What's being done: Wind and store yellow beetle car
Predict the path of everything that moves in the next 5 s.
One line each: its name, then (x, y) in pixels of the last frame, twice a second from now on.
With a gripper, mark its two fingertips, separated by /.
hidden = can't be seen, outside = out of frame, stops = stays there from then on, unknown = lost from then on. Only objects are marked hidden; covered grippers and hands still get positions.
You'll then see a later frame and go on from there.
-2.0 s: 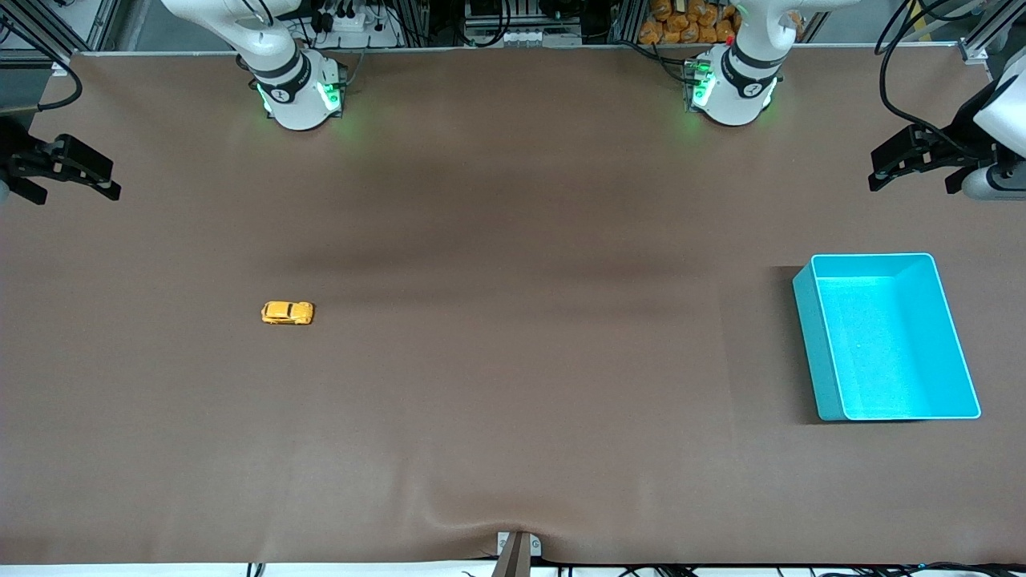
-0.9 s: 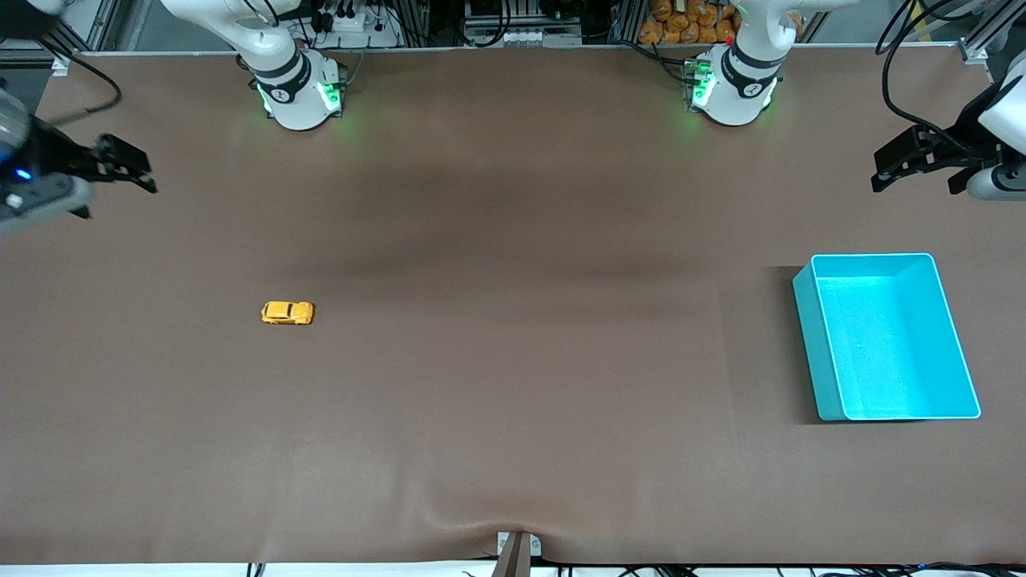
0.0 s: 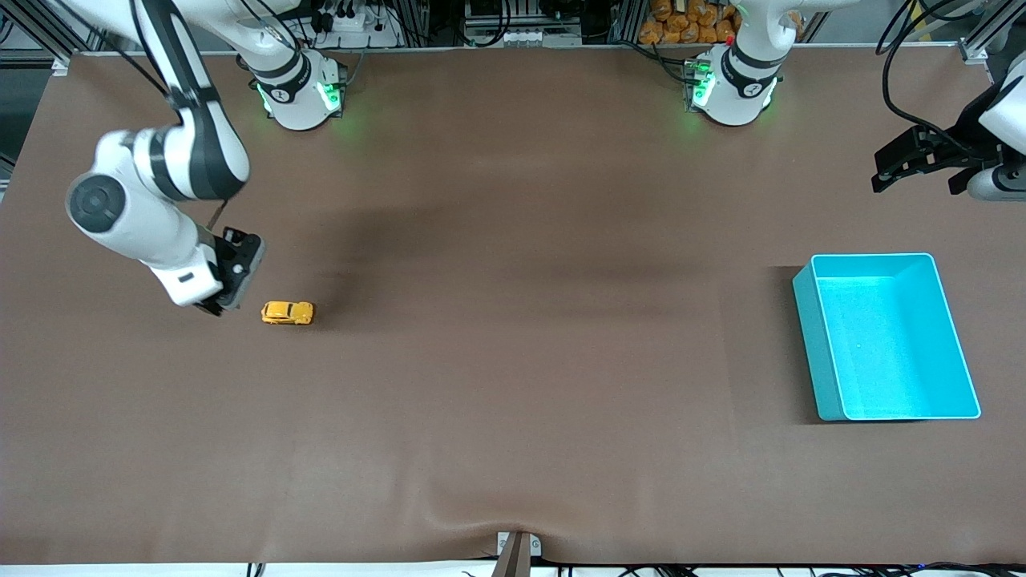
yellow beetle toy car: (287, 313) (287, 313) (288, 313) (288, 314) (287, 314) (276, 315) (259, 316) (239, 317) (218, 317) (199, 314) (177, 311)
robot's right gripper: (234, 303)/(254, 261) (261, 317)/(268, 283) (273, 327)/(279, 297) (286, 323)/(288, 304) (286, 322)/(288, 305) (280, 322)/(282, 306) (253, 324)/(255, 307) (231, 324)/(233, 308) (213, 324)/(216, 307) (189, 321)/(192, 305) (169, 317)/(173, 301)

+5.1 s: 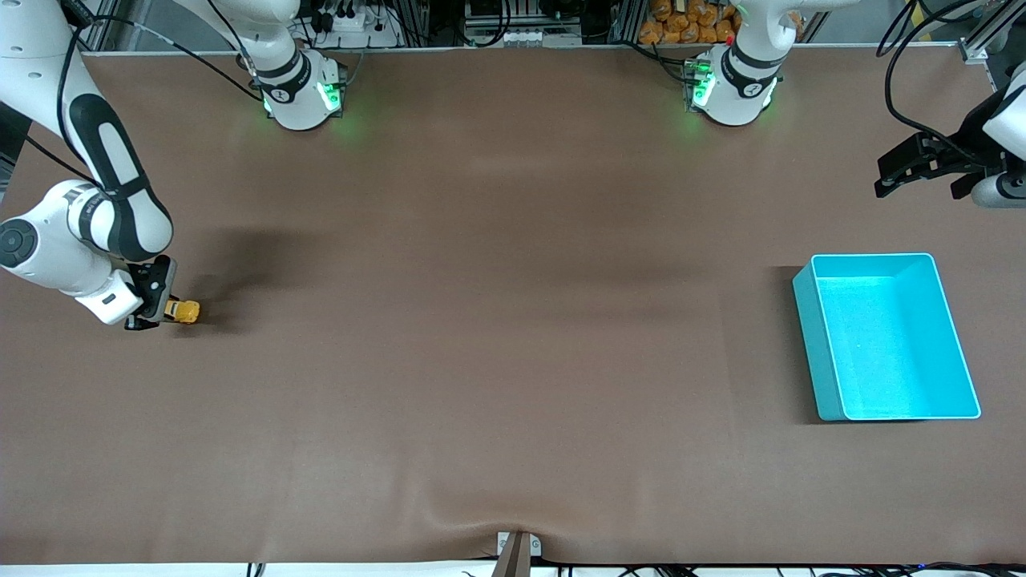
yellow beetle toy car: (175, 311) (167, 309) (173, 311) (337, 318) (534, 312) (736, 304) (761, 303) stops
robot's left gripper: (880, 191)/(950, 192) (877, 191)/(946, 193) (877, 191)/(946, 193) (874, 191)/(944, 193) (873, 195)/(942, 196) (863, 201)/(931, 201) (827, 218)/(885, 212) (804, 241)/(853, 225) (791, 262)/(827, 235) (778, 297)/(799, 261) (769, 316)/(779, 276)
robot's right gripper: (168, 317)/(172, 301) (160, 316)/(164, 300) (134, 328)/(142, 297) (86, 332)/(98, 289) (90, 332)/(104, 290) (93, 334)/(107, 291) (60, 334)/(77, 285) (63, 322)/(87, 271) (47, 320)/(92, 279) outside/(51, 278) outside/(26, 238)

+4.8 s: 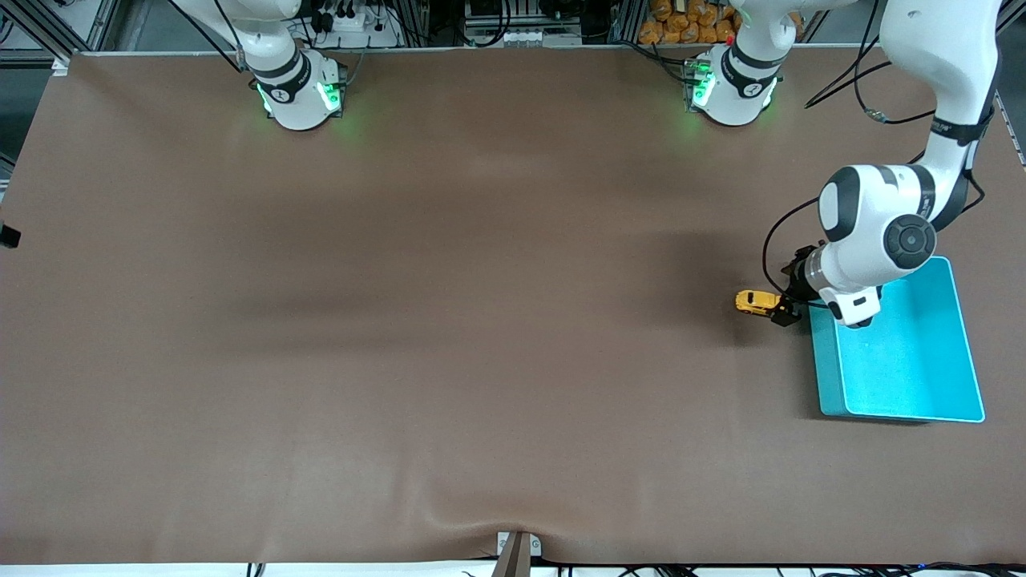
yellow beetle toy car: (761, 303) (761, 303) (761, 303) (758, 308) (771, 320) (820, 331) (877, 339) (894, 342) (888, 339) (883, 338) (877, 335)
robot's left gripper: (771, 312)/(784, 274) (766, 319)/(772, 280) (759, 317)/(765, 278) (754, 313)/(757, 295) (760, 327)/(766, 308) (803, 338)/(816, 321) (876, 341)/(895, 330) (883, 337)/(906, 334) (881, 333)/(903, 334) (870, 333)/(892, 334) (863, 331)/(887, 332)
robot's right gripper: outside/(15, 242) outside/(55, 227) (1, 221)/(67, 223) (27, 215)/(90, 218) (37, 214)/(101, 216) (34, 204)/(102, 202) (28, 200)/(96, 198) (25, 199)/(93, 198) (21, 199)/(90, 198) stops

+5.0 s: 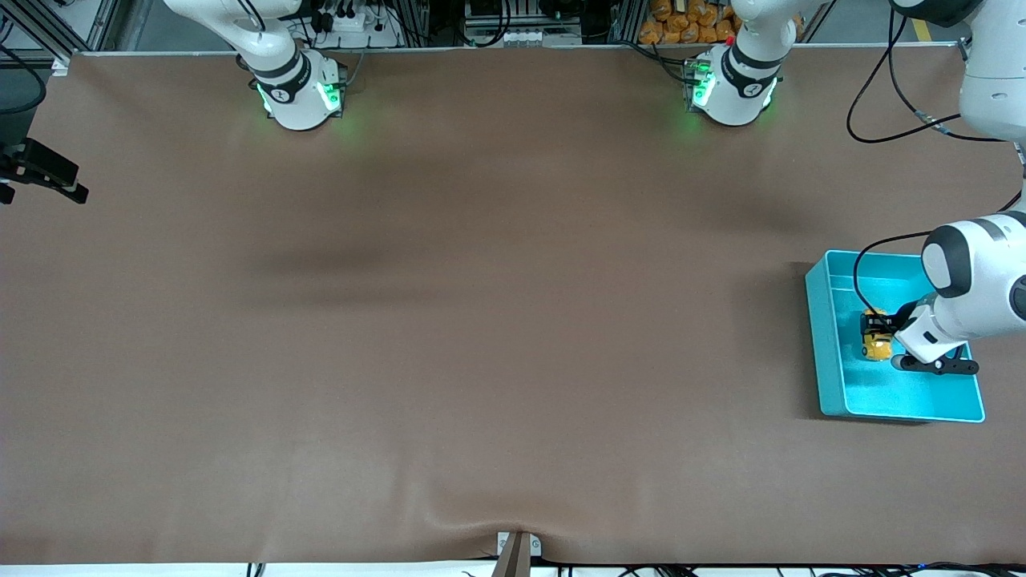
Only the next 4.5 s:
robot's left gripper: (863, 331)/(886, 332) (879, 336)/(928, 339) (892, 316)/(948, 319) (856, 270)/(918, 270) (863, 205)/(927, 204) (865, 171)/(932, 170) (864, 171)/(936, 174) (877, 167)/(950, 169) (886, 171)/(958, 171) (886, 171)/(959, 171)

